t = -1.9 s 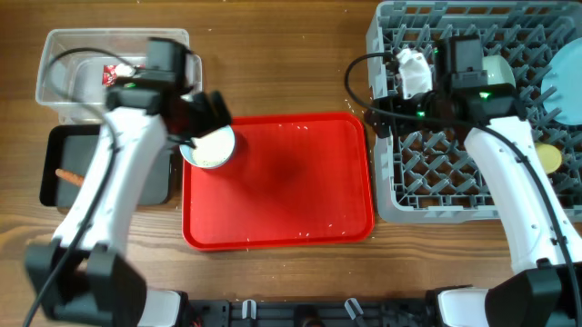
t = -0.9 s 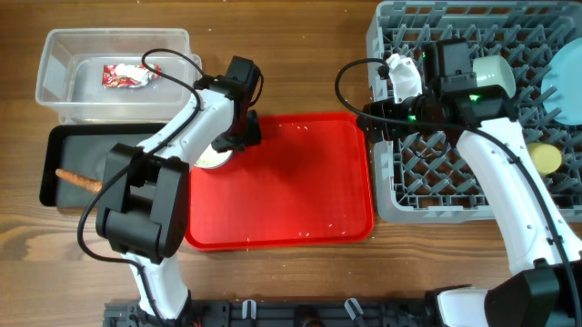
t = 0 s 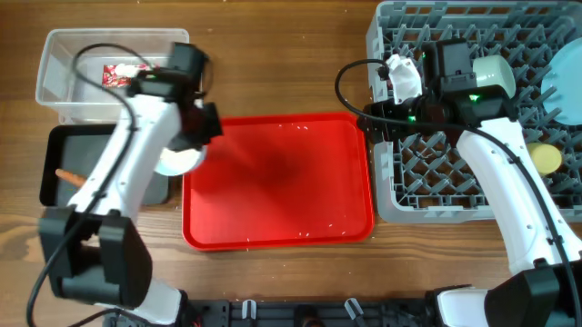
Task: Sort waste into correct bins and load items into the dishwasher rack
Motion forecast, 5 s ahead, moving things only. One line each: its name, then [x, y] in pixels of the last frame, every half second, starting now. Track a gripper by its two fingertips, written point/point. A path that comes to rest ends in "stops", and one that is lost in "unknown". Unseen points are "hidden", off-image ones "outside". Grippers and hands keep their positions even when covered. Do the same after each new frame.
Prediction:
light blue bowl: [179, 153] [164, 146] [148, 139] [133, 143] [124, 145] [121, 139] [145, 148] [231, 166] [300, 180] [302, 180] [307, 181]
white rice: [180, 158] [164, 163] [147, 168] [137, 173] [136, 173] [133, 172] stops
robot's left gripper: [204, 139]/[204, 139] [151, 134]/[151, 134] [141, 127]/[141, 127] [133, 131]/[133, 131] [122, 134]/[122, 134] [111, 127]/[111, 127] [136, 134]/[136, 134] [271, 149]/[271, 149] [254, 155]/[269, 154] [151, 158]/[180, 139] [150, 159]/[181, 140]
robot's right gripper: [358, 124]/[390, 115] [359, 126]/[391, 116] [362, 131]/[394, 122] [366, 135]/[399, 126] [367, 137]/[399, 128] [367, 137]/[400, 129] [367, 137]/[400, 129] [370, 138]/[403, 130] [353, 129]/[389, 121] [314, 167]/[344, 160] [339, 167]/[339, 167]

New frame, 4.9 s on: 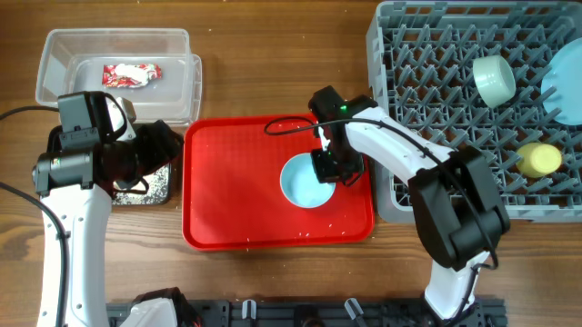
light blue bowl: [307, 181] hidden [462, 45] [452, 52] [436, 64] [419, 76] stops
robot's left gripper: [151, 159]/[181, 140] [151, 159]/[181, 140] [150, 156]/[180, 137] [149, 156]/[181, 136] [155, 139]/[192, 122] [171, 179]/[217, 170] [150, 198]/[201, 195] stops
robot's right gripper: [330, 180]/[331, 180] [485, 29]/[486, 29] [488, 43]/[488, 43] [444, 85]/[472, 76] [374, 79]/[419, 74] [388, 118]/[433, 120] [410, 149]/[462, 147] [416, 133]/[470, 130] [403, 170]/[450, 164] stops

